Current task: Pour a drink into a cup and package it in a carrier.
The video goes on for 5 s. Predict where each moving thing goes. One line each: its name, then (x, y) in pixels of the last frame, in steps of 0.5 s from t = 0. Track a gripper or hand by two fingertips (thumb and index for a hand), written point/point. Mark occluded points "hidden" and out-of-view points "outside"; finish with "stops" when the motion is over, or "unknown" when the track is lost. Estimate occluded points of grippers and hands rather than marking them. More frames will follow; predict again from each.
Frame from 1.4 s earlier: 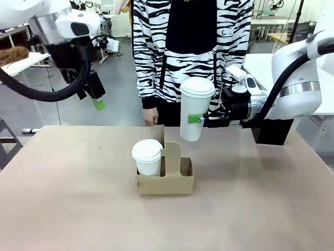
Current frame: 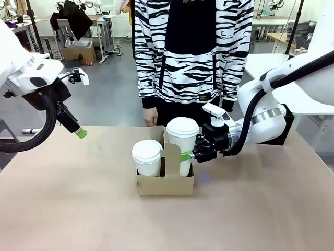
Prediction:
white lidded paper cup: (181, 147) (181, 153) (181, 162) (181, 162) (181, 162) (181, 162) (181, 162) (181, 162) (181, 162) (181, 159) (206, 110)
white lidded paper cup: (149, 163) (149, 163) (149, 163) (149, 163) (149, 163) (149, 163) (149, 163) (149, 163) (149, 163) (149, 160) (179, 108)
brown cardboard cup carrier: (165, 166) (165, 166) (165, 166) (165, 166) (165, 166) (165, 166) (165, 166) (165, 166) (165, 166) (165, 164) (192, 111)
hand on the left: (156, 124)/(151, 126) (156, 124)/(151, 126) (156, 124)/(151, 126) (155, 125)/(151, 126) (154, 125)/(150, 127) (154, 125)/(150, 127) (156, 125)/(151, 127) (157, 123)/(152, 126) (162, 122)/(155, 128) (169, 132)/(163, 137) (199, 78)/(193, 83)
hand on the right: outside outside (219, 123)/(223, 126) (217, 123)/(221, 126) (217, 124)/(220, 126) (217, 124)/(221, 127) (218, 125)/(222, 127) (217, 124)/(221, 127) (216, 116)/(218, 119) (205, 104)/(207, 107) outside
robot's right gripper: (169, 146)/(179, 157) (167, 153)/(178, 165) (169, 154)/(182, 169) (180, 145)/(193, 161) (206, 132)/(215, 147) (263, 129)/(260, 139) (292, 126)/(281, 134) (290, 126)/(280, 134) stops

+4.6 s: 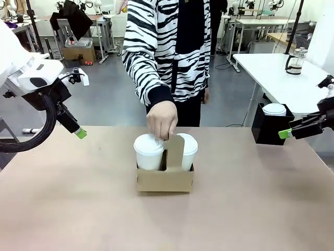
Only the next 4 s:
white lidded paper cup: (182, 159) (212, 97) hidden hidden hidden (314, 65) (311, 63) stops
white lidded paper cup: (149, 159) (187, 95) (243, 73) (274, 64) (288, 63) (299, 64) (303, 65) stops
brown cardboard cup carrier: (165, 164) (198, 98) (245, 76) (275, 66) (293, 64) (306, 64) stops
hand on the left: (171, 135)/(164, 140) (207, 64)/(200, 69) (257, 48)/(253, 51) (288, 42)/(286, 45) (306, 43)/(306, 45) (318, 43)/(321, 45) (319, 47)/(326, 48) (309, 52)/(307, 55) (250, 102)/(245, 103)

